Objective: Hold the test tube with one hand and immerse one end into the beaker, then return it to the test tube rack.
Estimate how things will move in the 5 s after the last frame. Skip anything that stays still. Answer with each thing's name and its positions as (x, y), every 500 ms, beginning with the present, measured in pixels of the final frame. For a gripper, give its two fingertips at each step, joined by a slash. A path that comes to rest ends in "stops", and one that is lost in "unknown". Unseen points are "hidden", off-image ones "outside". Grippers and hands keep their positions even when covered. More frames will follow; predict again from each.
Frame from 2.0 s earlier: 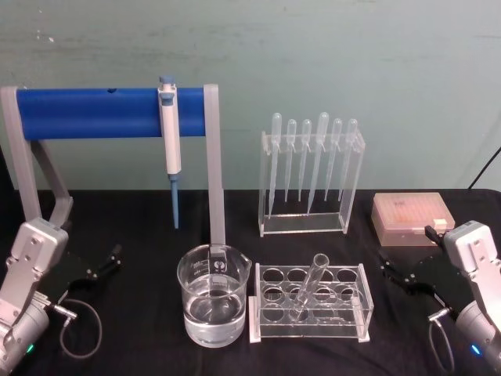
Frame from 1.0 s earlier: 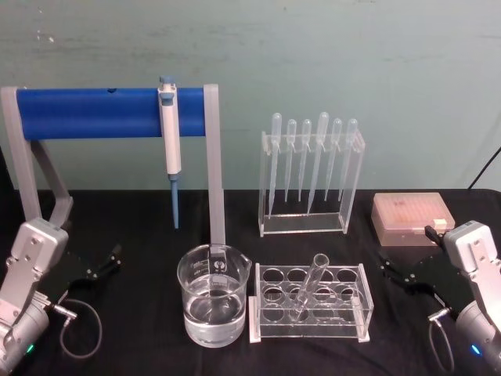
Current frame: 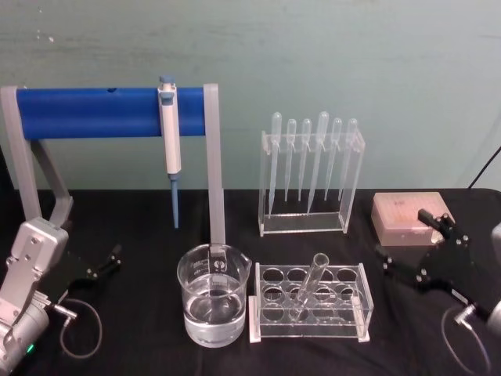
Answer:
glass test tube: (309, 287) (309, 287) (309, 287) (309, 287) (309, 287) (309, 287) (309, 287) (312, 284) (312, 272) (312, 248) (306, 229)
robot's right gripper: (378, 254)/(418, 219) (362, 313)/(384, 262) (324, 318)/(340, 265) (306, 302)/(322, 252) (295, 296)/(311, 248) (290, 299)/(306, 251) (292, 291)/(303, 256) (298, 279)/(302, 267) (296, 270)/(300, 259) (295, 242)/(299, 231) (292, 221)/(296, 211)

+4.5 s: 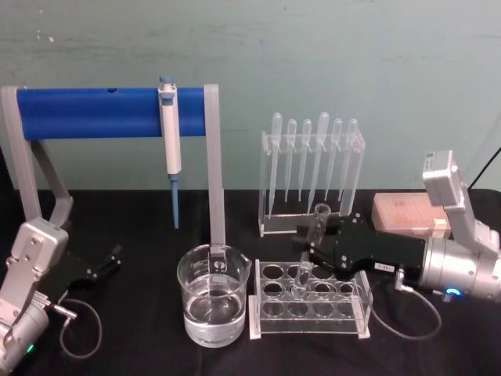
glass test tube: (312, 248) (306, 229) (300, 211) (265, 187) (228, 194) (218, 219) (215, 243) (214, 255) (214, 262) (215, 266) (216, 266)
robot's right gripper: (295, 242)/(299, 231) (292, 221)/(296, 211) (285, 205)/(289, 194) (245, 173)/(250, 162) (206, 180)/(210, 169) (199, 213)/(202, 202) (197, 238)/(200, 227) (194, 250)/(198, 239) (197, 257)/(201, 246) (198, 261)/(202, 250) (199, 262)/(202, 251)

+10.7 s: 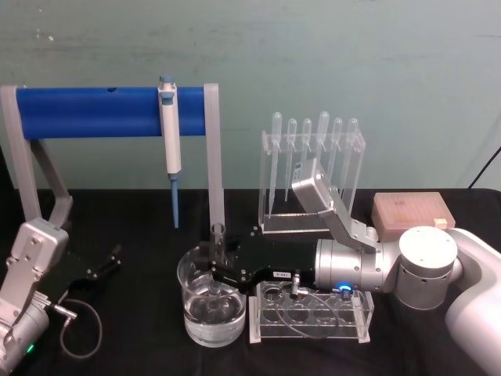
glass test tube: (216, 267) (216, 267) (216, 267) (215, 265) (214, 258) (218, 237) (233, 203) (263, 203) (304, 237) (314, 252) (313, 255)
robot's right gripper: (199, 262)/(202, 251) (199, 262)/(202, 251) (199, 262)/(202, 251) (199, 262)/(202, 251) (195, 255)/(198, 244) (199, 229)/(202, 218) (213, 197)/(216, 184) (244, 198)/(248, 186) (283, 231)/(288, 218) (296, 246)/(300, 234) (295, 249)/(300, 237)

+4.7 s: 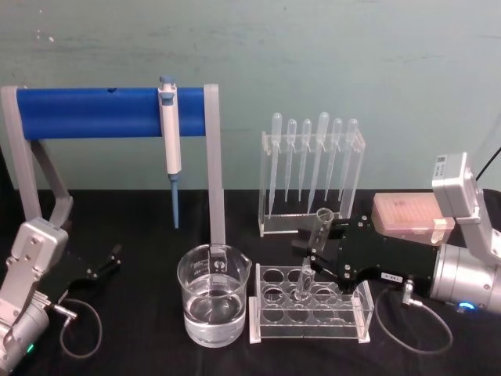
glass test tube: (314, 254) (312, 256) (311, 261) (310, 267) (310, 273) (310, 278) (311, 283) (310, 286) stops
robot's right gripper: (296, 246)/(301, 234) (295, 248)/(300, 237) (294, 254)/(299, 243) (297, 260)/(301, 249) (294, 267)/(298, 256) (292, 273)/(296, 262) (292, 273)/(297, 261) (286, 282)/(300, 250) (281, 273)/(302, 223) (297, 239)/(328, 189) (346, 216)/(391, 186)

